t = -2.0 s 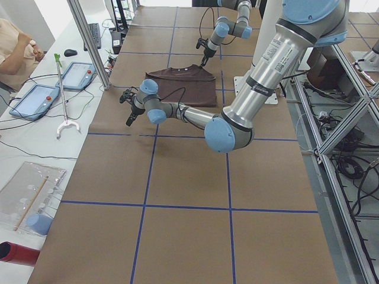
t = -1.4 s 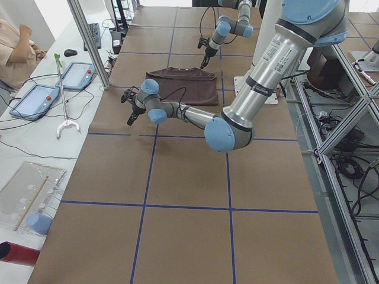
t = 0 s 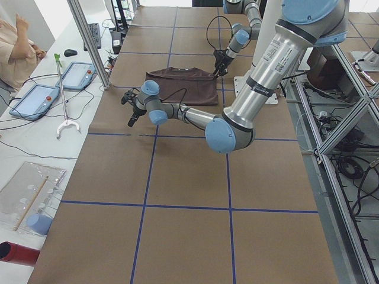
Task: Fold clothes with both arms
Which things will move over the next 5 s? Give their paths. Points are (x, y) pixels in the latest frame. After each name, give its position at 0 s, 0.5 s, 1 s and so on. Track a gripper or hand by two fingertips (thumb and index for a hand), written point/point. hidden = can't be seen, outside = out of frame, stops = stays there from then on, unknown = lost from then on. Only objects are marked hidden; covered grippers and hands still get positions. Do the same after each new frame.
human hand on the left: (20, 21)/(17, 14) (18, 24)/(16, 20) (11, 22)/(9, 18) (7, 23)/(4, 19) (24, 39)/(27, 38) (35, 49)/(40, 49) (35, 50)/(41, 51) (36, 51)/(41, 52) (36, 52)/(42, 53) (37, 53)/(42, 54) (27, 45)/(30, 45)
robot's left gripper: (130, 126)/(138, 116) (131, 126)/(138, 116) (131, 127)/(138, 116) (132, 126)/(139, 116) (132, 127)/(139, 116) (132, 126)/(139, 116) (139, 119)/(145, 108) (176, 106)/(179, 93) (205, 101)/(203, 88) (213, 102)/(211, 95) (215, 106)/(213, 99)
robot's right gripper: (216, 78)/(214, 74) (216, 79)/(214, 76) (215, 78)/(215, 78) (213, 74)/(213, 74) (216, 73)/(216, 73) (219, 72)/(219, 71) (220, 67)/(219, 62) (216, 59)/(216, 57) (210, 56)/(212, 55) stops

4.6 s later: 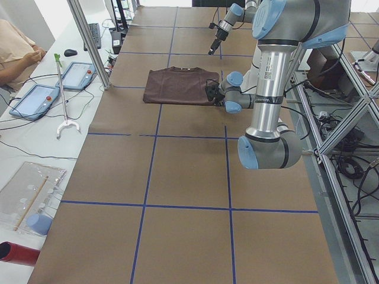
human hand on the left: (37, 53)/(42, 54) (25, 44)/(29, 43) (14, 36)/(15, 33) (3, 27)/(2, 23) (2, 26)/(0, 21) (2, 26)/(1, 21) (1, 26)/(0, 21) (1, 26)/(0, 21) (2, 26)/(0, 21) (3, 25)/(1, 21) outside
robot's left gripper: (213, 103)/(211, 96) (215, 106)/(213, 99) (217, 105)/(215, 99) stops
robot's right gripper: (209, 55)/(211, 54) (209, 55)/(211, 55) (209, 56)/(211, 55) (209, 56)/(211, 55) (209, 56)/(211, 55) (208, 57)/(211, 56) (206, 66)/(211, 63) (208, 71)/(213, 67) (210, 73)/(215, 69) (213, 75)/(217, 71) (214, 76)/(217, 72)

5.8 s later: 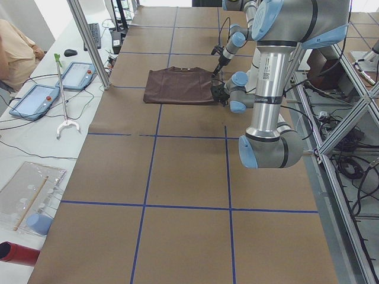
robot's left gripper: (218, 100)/(218, 100) (218, 100)/(218, 100) (218, 100)/(218, 100) (218, 99)/(218, 99) (222, 88)/(222, 88) (230, 72)/(230, 71) (221, 73)/(221, 72) (203, 79)/(203, 78) (187, 89)/(187, 89) (179, 98)/(178, 97) (177, 103)/(177, 102)
robot's right gripper: (213, 77)/(216, 73) (213, 77)/(216, 73) (212, 77)/(215, 73) (212, 75)/(213, 74) (211, 70)/(212, 69) (217, 56)/(217, 56) (211, 59)/(211, 59) (196, 63)/(197, 62) (186, 71)/(187, 70) (182, 75)/(183, 75) (181, 77)/(181, 76)

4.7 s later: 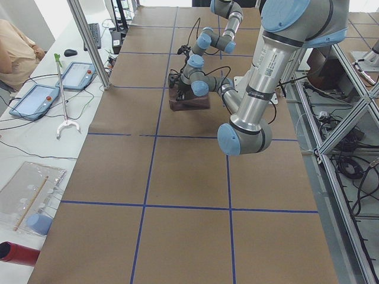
robot's left gripper: (178, 100)/(178, 100) (177, 103)/(177, 103) (177, 103)/(176, 102) (175, 103)/(175, 95) (175, 104)/(176, 93) (175, 104)/(176, 93) (175, 104)/(176, 93) (176, 105)/(176, 94) (174, 109)/(174, 99) (166, 114)/(167, 105) (159, 117)/(161, 107)
robot's right gripper: (181, 76)/(182, 76) (180, 76)/(180, 76) (177, 76)/(179, 73) (176, 77)/(181, 71) (180, 82)/(184, 74) (175, 80)/(178, 71) (163, 70)/(167, 62) (159, 61)/(162, 53) stops

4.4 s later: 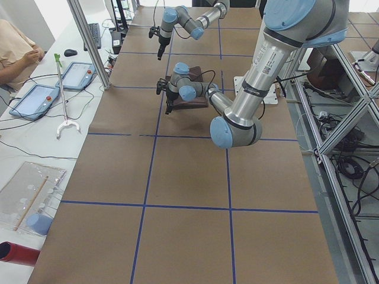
robot's left gripper: (168, 114)/(168, 104) (160, 118)/(162, 108) (165, 110)/(167, 100) (170, 113)/(172, 102) (170, 117)/(172, 107) (170, 119)/(171, 109) (165, 114)/(167, 104) (165, 102)/(171, 92) (157, 113)/(167, 103) (155, 149)/(164, 135) (166, 176)/(172, 159)
robot's right gripper: (160, 60)/(163, 53) (160, 60)/(163, 53) (160, 60)/(163, 52) (160, 60)/(163, 53) (161, 61)/(164, 53) (161, 61)/(164, 53) (162, 61)/(165, 53) (171, 42)/(172, 33) (181, 17)/(179, 9) (190, 6)/outside (199, 7)/(200, 2)

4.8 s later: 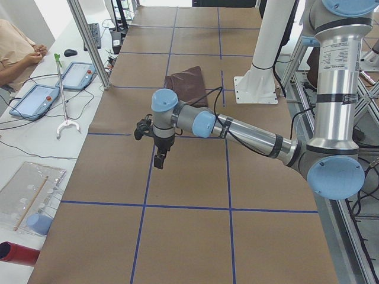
human hand on the left: (37, 54)/(42, 55) (36, 53)/(41, 54) (35, 51)/(40, 52) (34, 50)/(39, 50) (33, 51)/(38, 51) (33, 51)/(38, 52) (33, 49)/(37, 50) (32, 48)/(37, 48) (33, 49)/(38, 50) (34, 50)/(39, 51) (35, 52)/(40, 53)
robot's left gripper: (161, 169)/(168, 153) (174, 193)/(181, 174) (181, 204)/(186, 184) stops
robot's right gripper: (197, 7)/(197, 1) (204, 7)/(205, 2) stops

